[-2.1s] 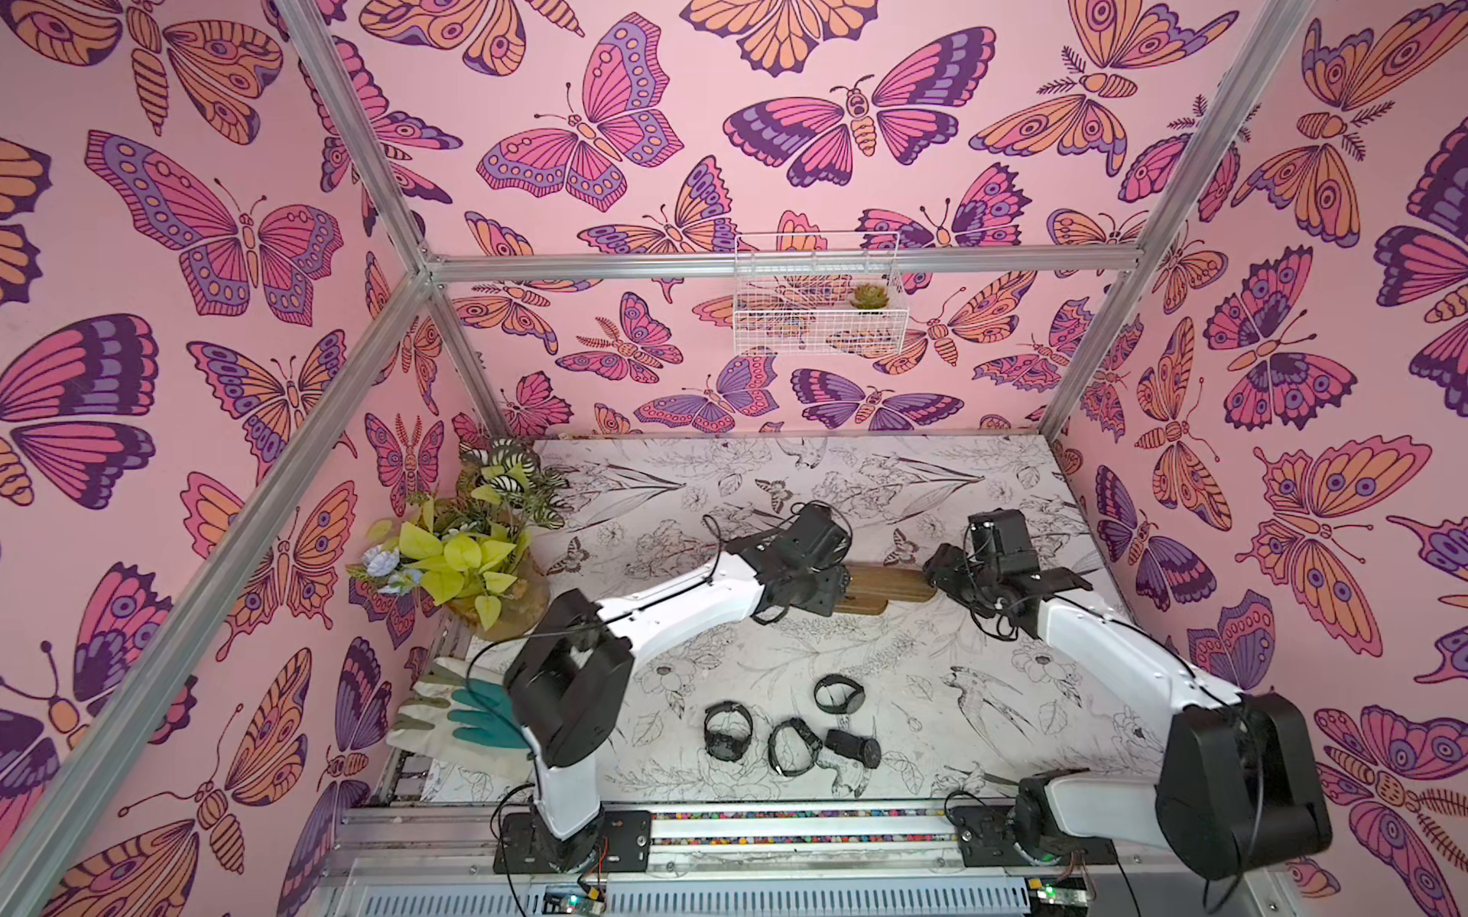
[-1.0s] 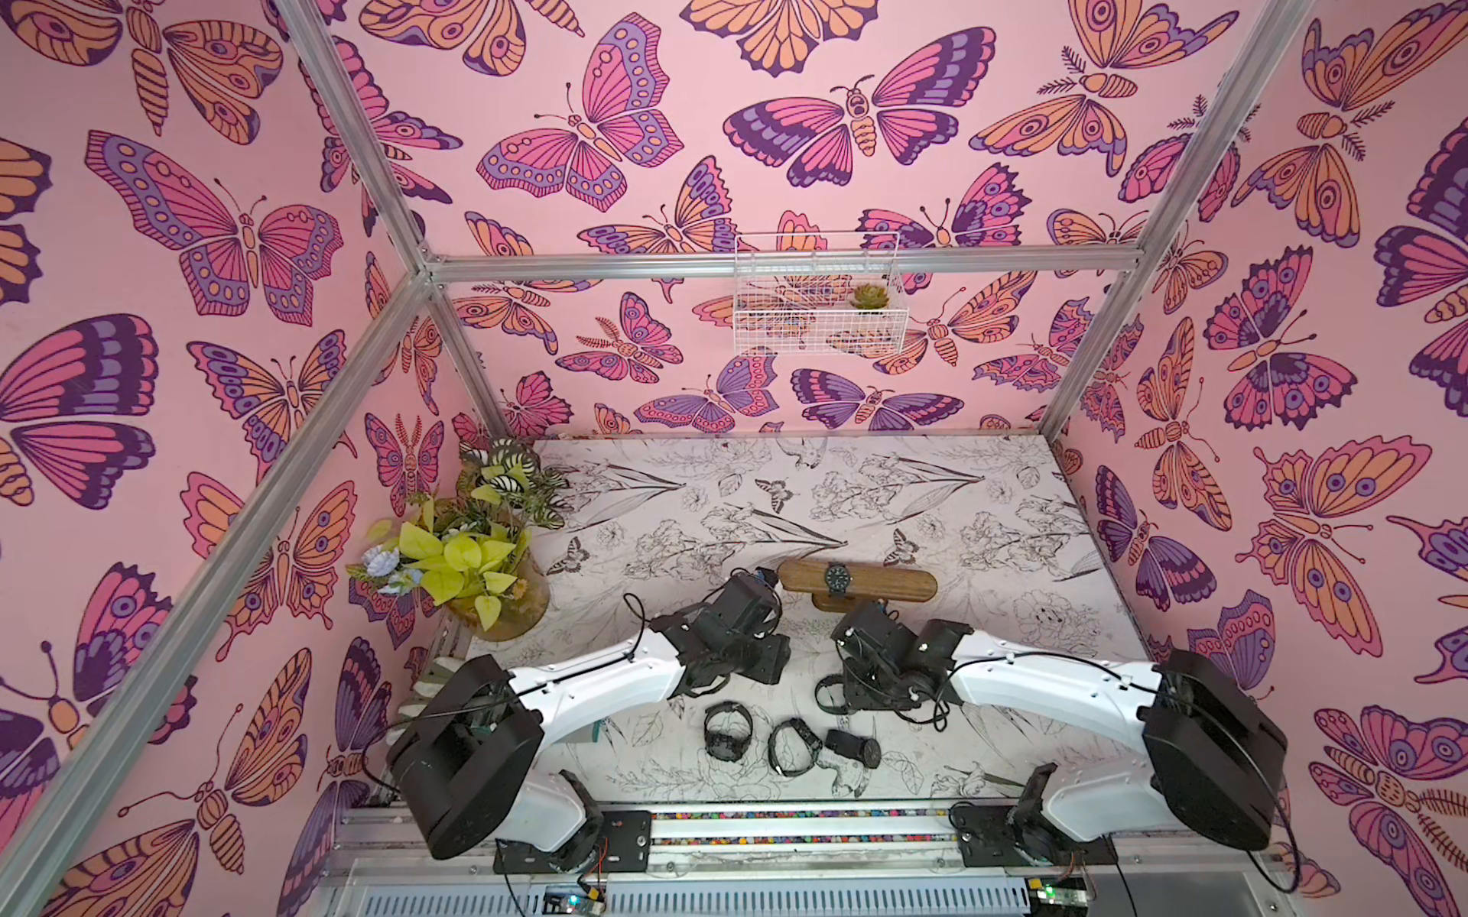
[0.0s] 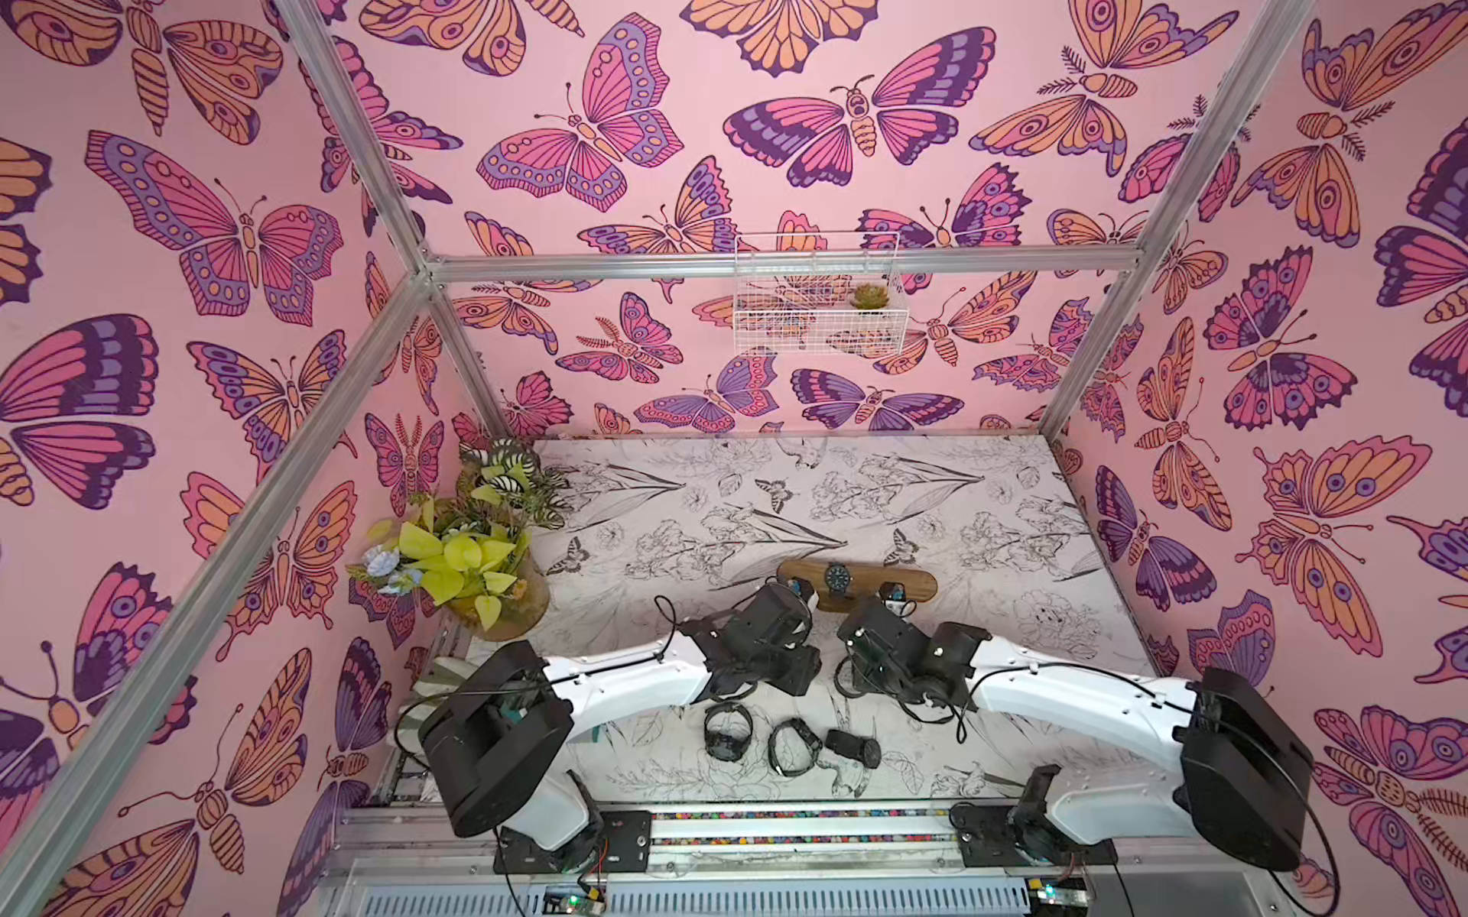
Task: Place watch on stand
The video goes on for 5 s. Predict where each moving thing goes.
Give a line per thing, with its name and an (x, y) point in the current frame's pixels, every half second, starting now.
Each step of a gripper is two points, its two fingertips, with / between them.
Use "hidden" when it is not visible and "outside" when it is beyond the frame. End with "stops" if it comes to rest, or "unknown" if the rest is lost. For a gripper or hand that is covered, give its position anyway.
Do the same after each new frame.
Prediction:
black wristwatch: (856, 676) (856, 676) (851, 674) (822, 642) (835, 642) (841, 645) (842, 651) (844, 656) (850, 654) (859, 648) (866, 642)
robot's left gripper: (791, 654)/(820, 668) (812, 653)/(838, 666) (834, 663)/(837, 664) (807, 633)/(810, 634) (829, 625)/(831, 627) (846, 623)/(847, 626) (843, 641)/(844, 644) (843, 640)/(844, 643) (840, 642)/(841, 645) (842, 644)/(844, 650) (813, 613)/(834, 644)
robot's right gripper: (868, 666)/(874, 666) (867, 663)/(873, 663) (863, 662)/(869, 662) (866, 638)/(887, 637) (865, 649)/(883, 644) (836, 660)/(850, 652) (844, 657)/(856, 647) (841, 662)/(855, 648) (843, 660)/(855, 648) (844, 654)/(847, 652) (859, 639)/(862, 638)

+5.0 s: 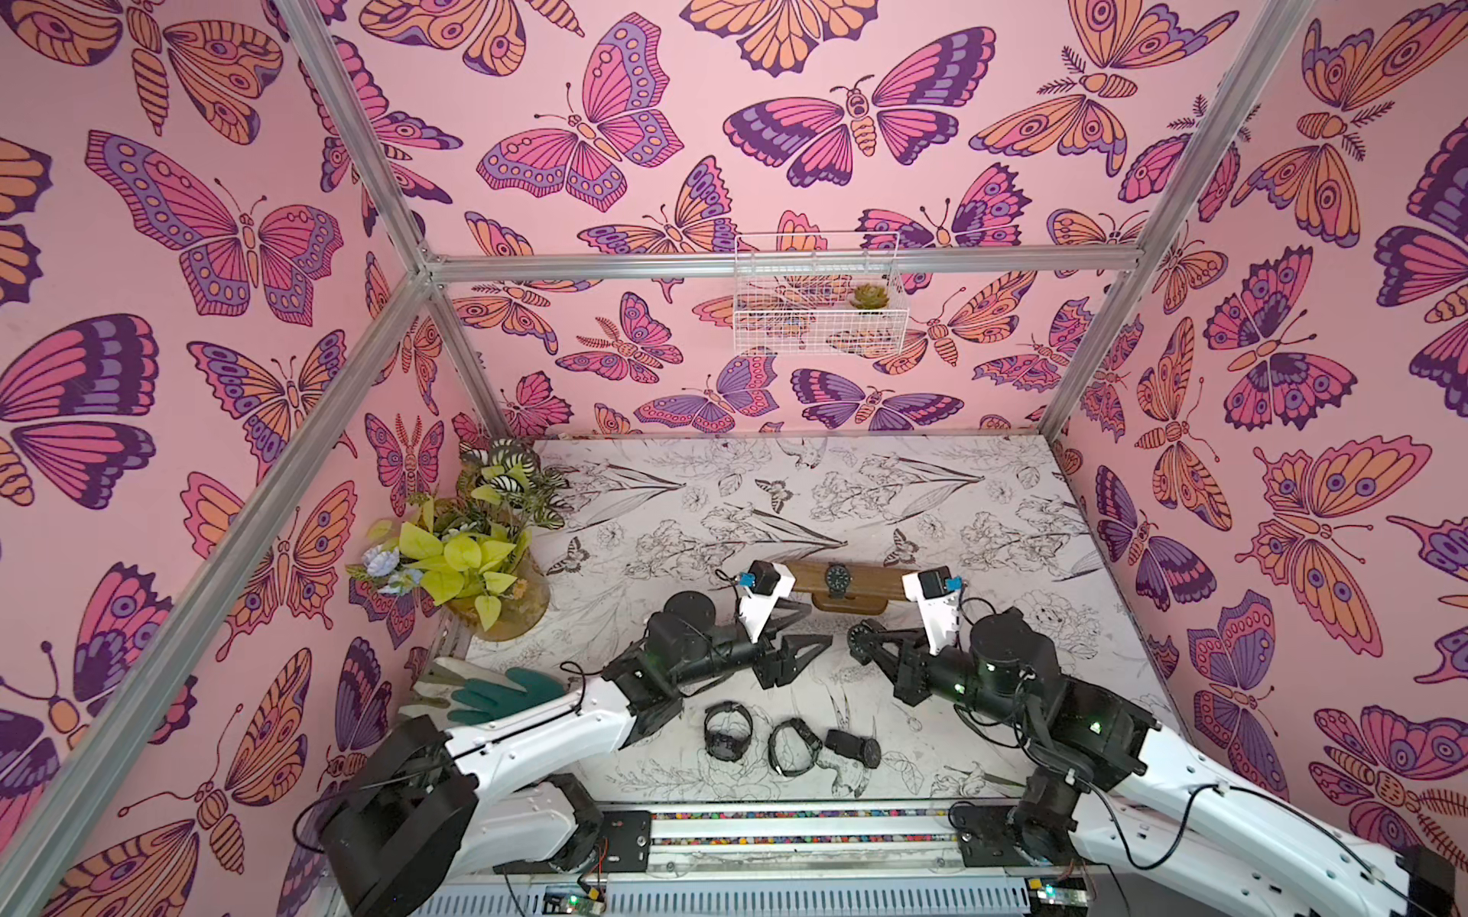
robot's left gripper: (811, 611)/(832, 640) (836, 629)/(861, 667) (845, 634)/(856, 648) (846, 631)/(855, 643) (851, 629)/(860, 641) (853, 634)/(863, 647) (837, 620)/(866, 657) (836, 619)/(863, 650) (840, 623)/(864, 650) stops
robot's right gripper: (859, 640)/(862, 638) (847, 633)/(850, 632) (843, 623)/(846, 623) (860, 629)/(875, 624) (864, 638)/(883, 635) (866, 622)/(868, 622) (870, 611)/(873, 610) (868, 615)/(871, 614) stops

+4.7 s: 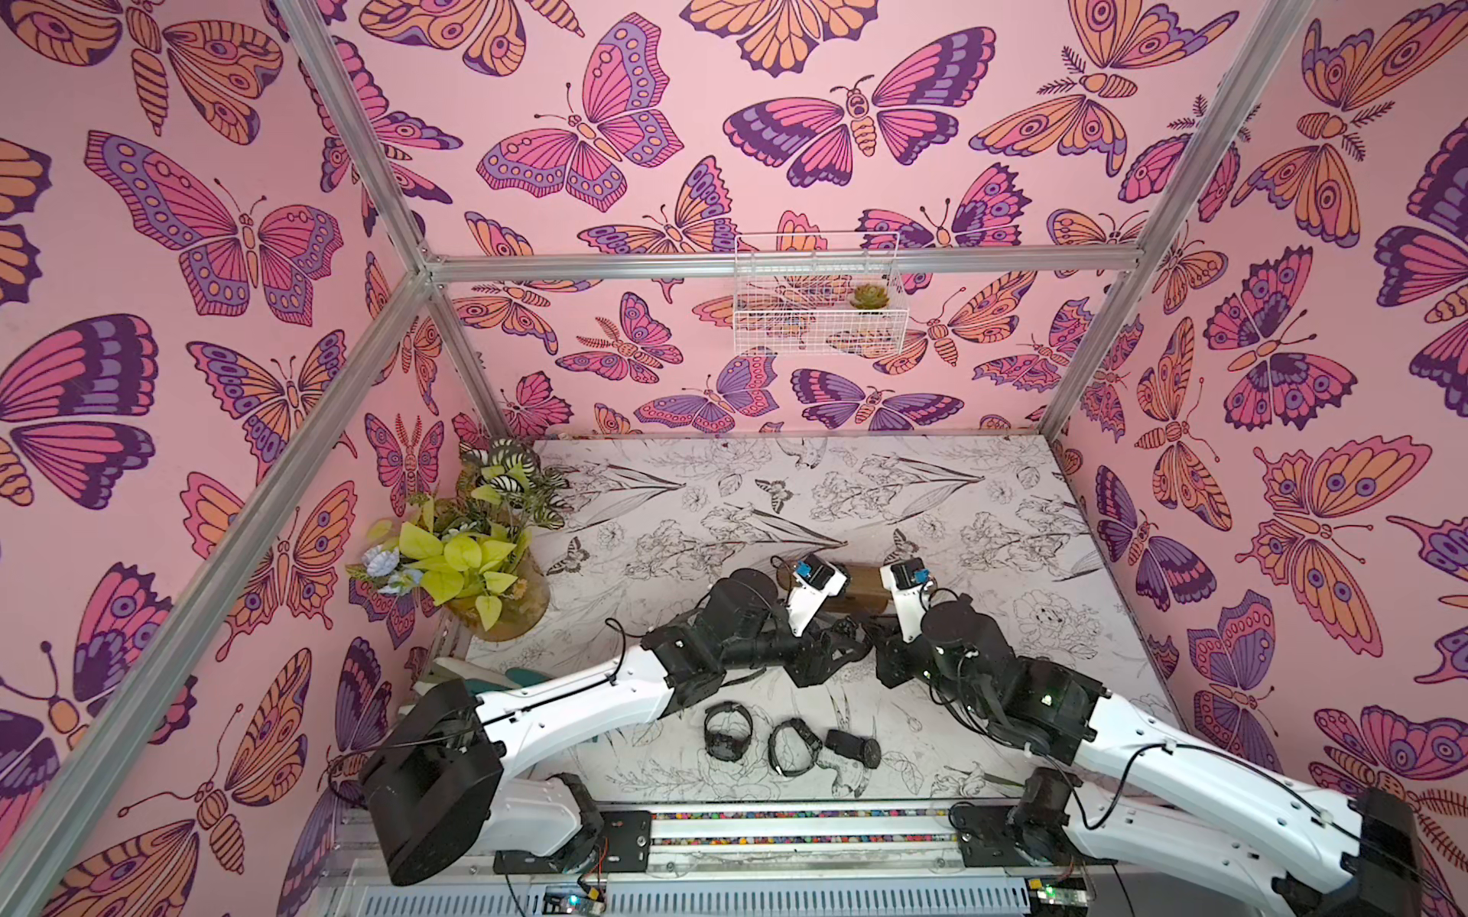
black wristwatch: (849, 637) (847, 639) (846, 640) (821, 625) (757, 576) (768, 566) (783, 568) (796, 573) (802, 571) stops
robot's left gripper: (843, 627)/(862, 649) (842, 629)/(862, 651) (842, 633)/(858, 650) (822, 614)/(840, 629) (744, 567)/(766, 574) (751, 561)/(773, 565) (770, 563)/(792, 568) (777, 570)/(800, 576) (780, 563)/(803, 568) (790, 566)/(813, 574) (789, 569)/(820, 581)
robot's right gripper: (861, 622)/(864, 621) (860, 624)/(862, 623) (859, 625)/(861, 624) (863, 625)/(890, 616) (923, 584)/(962, 599) (896, 582)/(934, 599) (889, 578)/(925, 595) (904, 570)/(944, 587) (896, 564)/(935, 580) (905, 582)/(942, 601) (906, 583)/(943, 603)

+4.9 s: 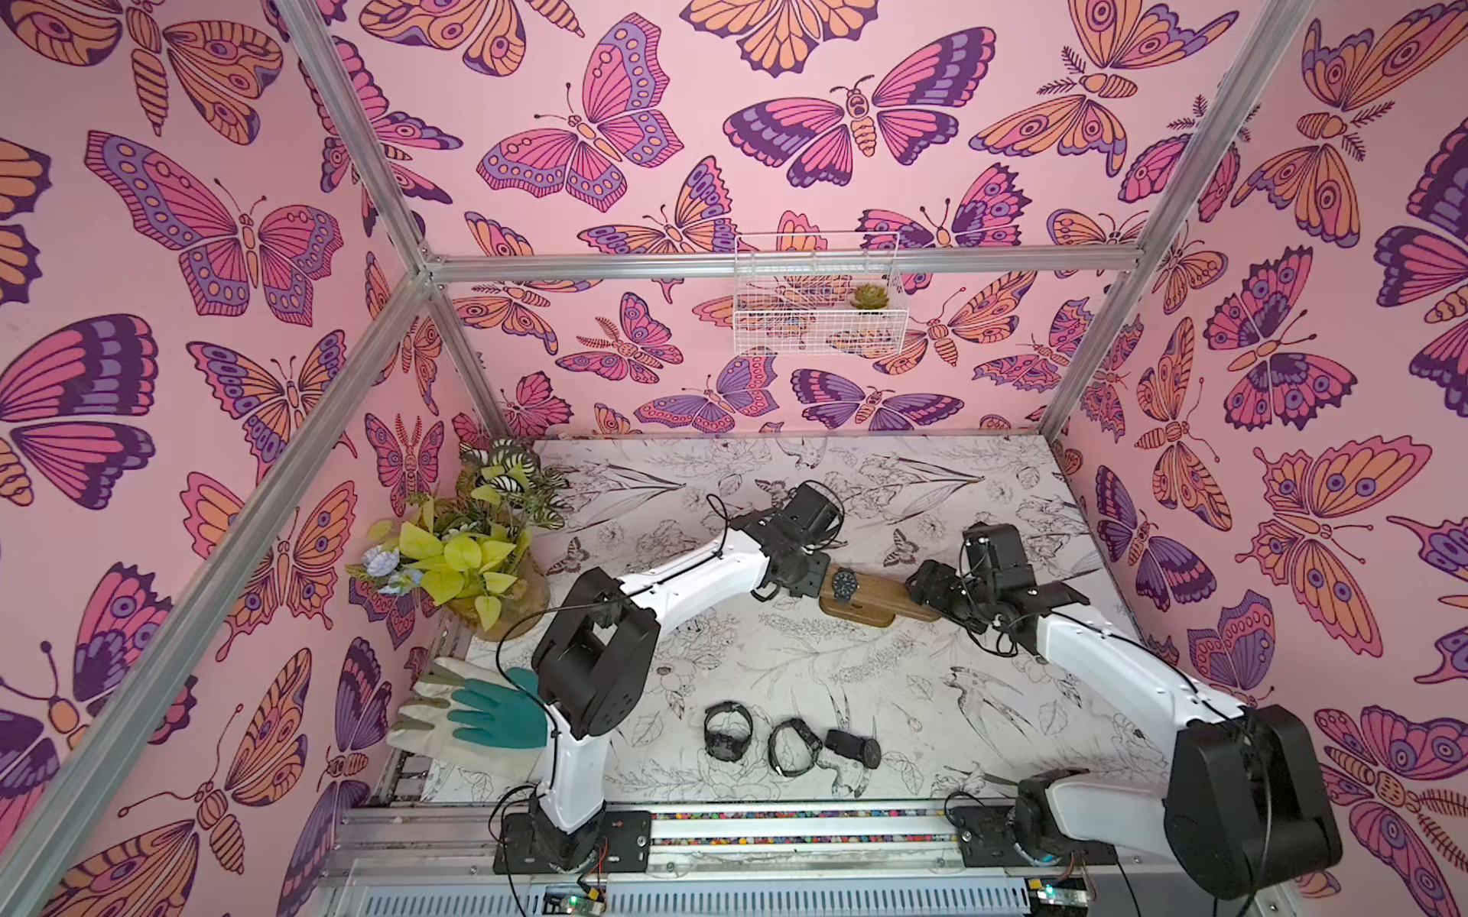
black wristwatch: (851, 747) (851, 747) (851, 747) (851, 747) (851, 747) (851, 747) (855, 747) (859, 742) (851, 735) (836, 715) (831, 716)
robot's left gripper: (789, 568)/(820, 579) (794, 572)/(822, 582) (806, 575)/(828, 583) (783, 585)/(816, 597) (721, 625)/(757, 635) (703, 630)/(744, 638) (706, 627)/(746, 634) (715, 632)/(754, 640) stops
robot's right gripper: (906, 583)/(942, 603) (906, 584)/(941, 602) (906, 584)/(940, 602) (913, 585)/(951, 603) (861, 661)/(898, 655) (849, 758)/(891, 734) (867, 761)/(888, 750) (876, 724)/(881, 721) (858, 713)/(878, 702) (862, 705)/(888, 697) (834, 713)/(856, 707)

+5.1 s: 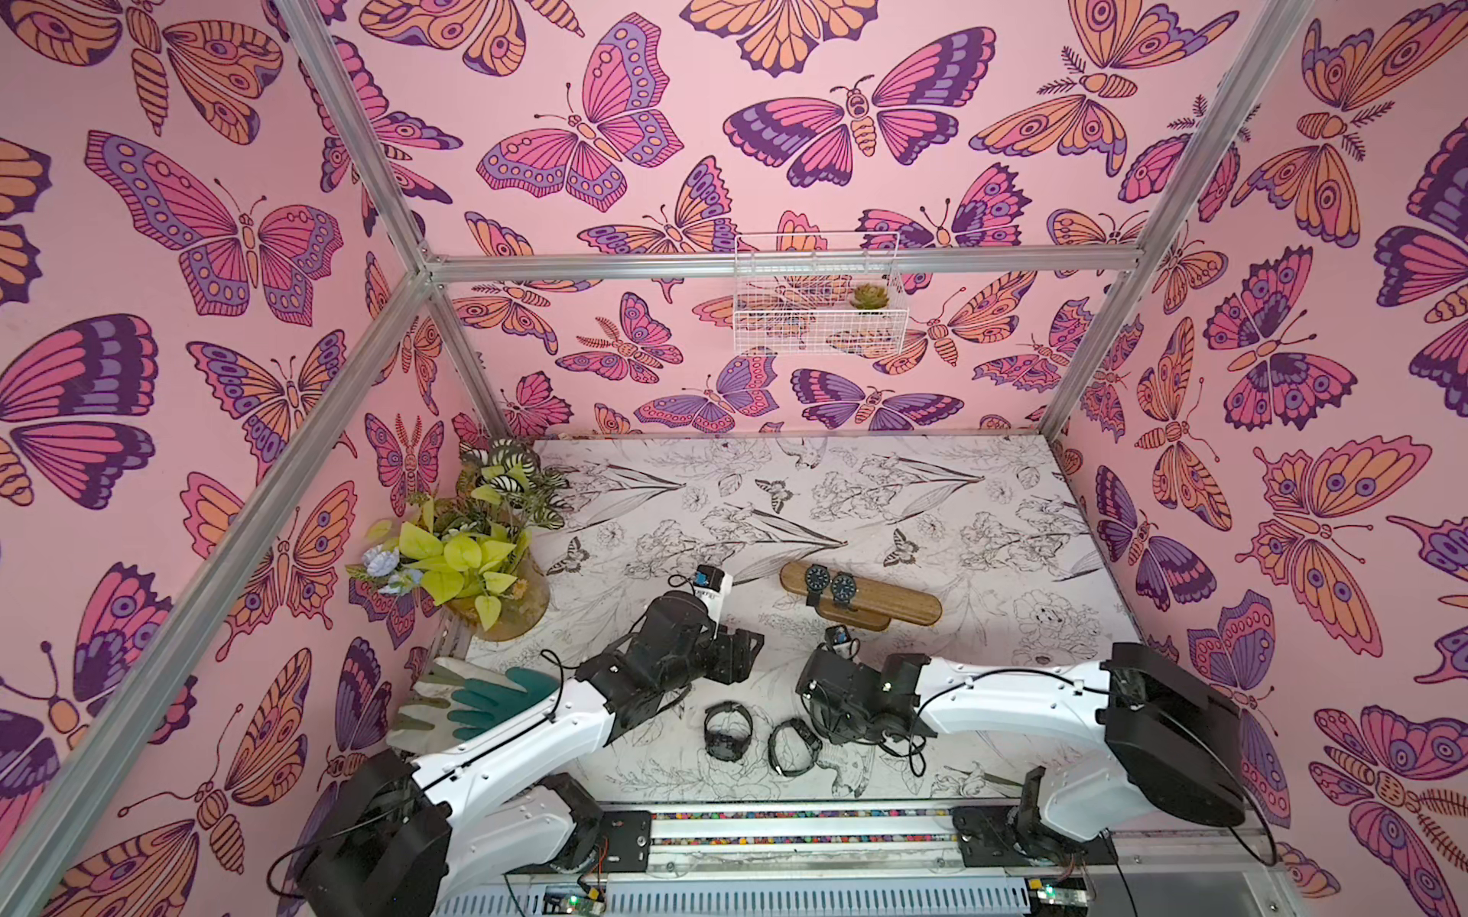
black wristwatch: (830, 718) (837, 685) (846, 660) (838, 662) (834, 667) (833, 669) (833, 669) (832, 671) (829, 671) (814, 647) (756, 569)
robot's left gripper: (726, 630)/(762, 639) (738, 633)/(771, 644) (790, 636)/(819, 661) (809, 638)/(837, 666) (816, 648)/(839, 671) (818, 652)/(838, 672) (818, 654)/(841, 675) (817, 654)/(840, 675) (821, 659)/(837, 674) (803, 628)/(820, 642) (742, 555)/(764, 563)
robot's right gripper: (838, 714)/(852, 710) (845, 671)/(847, 670) (854, 647)/(855, 645) (839, 650)/(840, 648) (835, 653)/(836, 652) (835, 653)/(836, 652) (835, 654)/(836, 652) (833, 656)/(834, 654) (832, 657)/(833, 655) (871, 634)/(898, 620) (933, 603)/(965, 618)

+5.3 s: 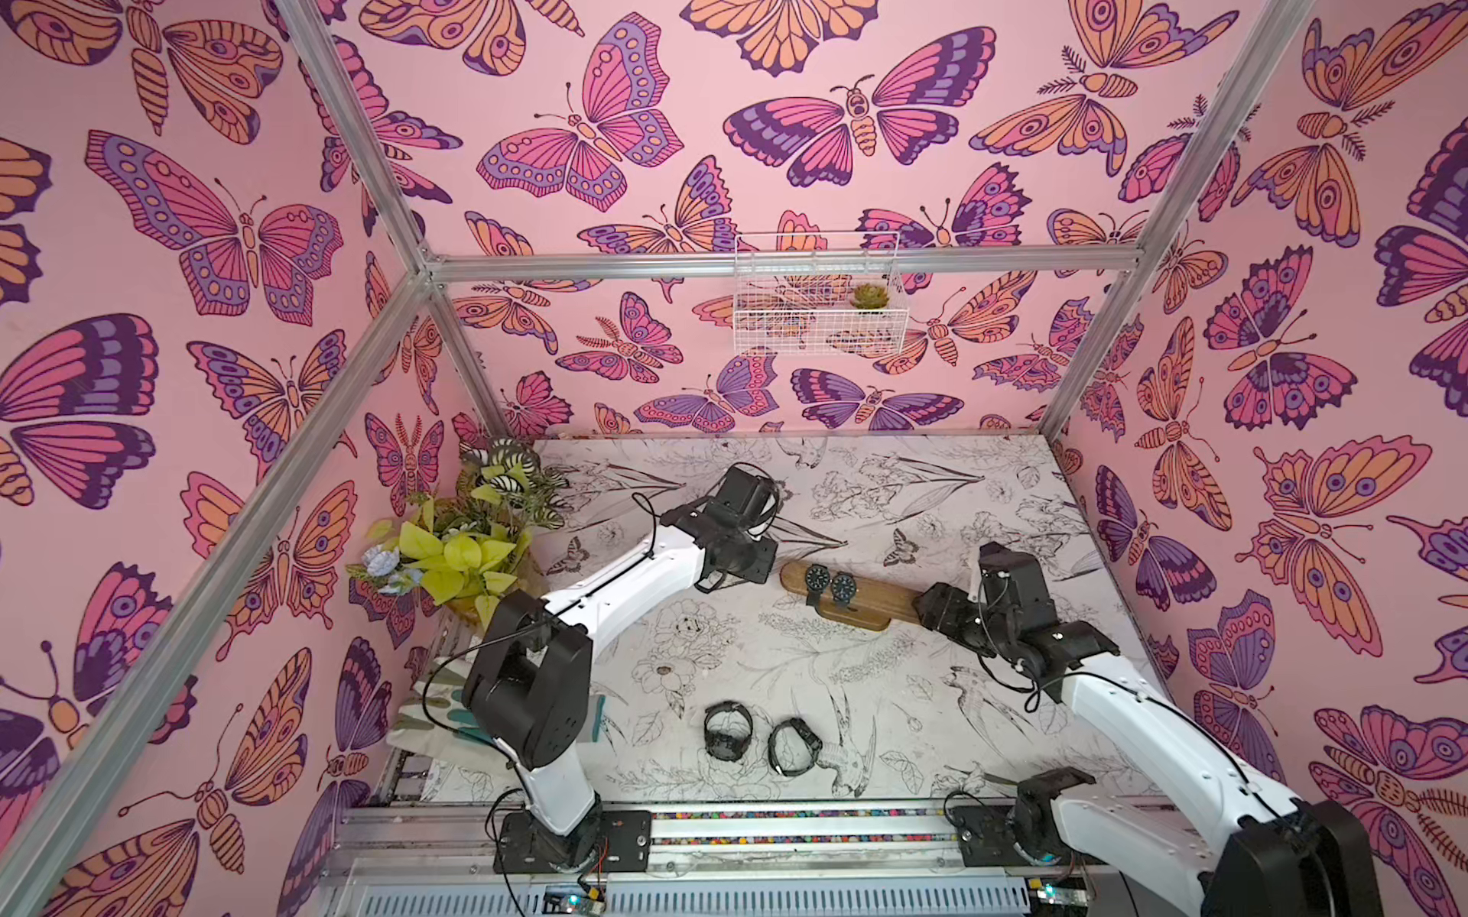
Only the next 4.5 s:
black wristwatch: (762, 559) (781, 563) (791, 572) (795, 578) stops
robot's left gripper: (747, 555)/(769, 563) (766, 558)/(786, 567) (777, 570)/(798, 579) (783, 576)/(807, 586) (783, 578)/(810, 589) (785, 580)/(810, 590) (786, 576)/(811, 585) (791, 577)/(815, 585) (745, 597)/(774, 604) (661, 624)/(698, 620)
robot's right gripper: (913, 602)/(947, 619) (898, 605)/(933, 623) (894, 602)/(927, 620) (896, 602)/(926, 617) (898, 602)/(927, 617) (904, 599)/(935, 613) (904, 599)/(936, 613) (905, 599)/(938, 613) (917, 605)/(953, 617) (821, 723)/(856, 703)

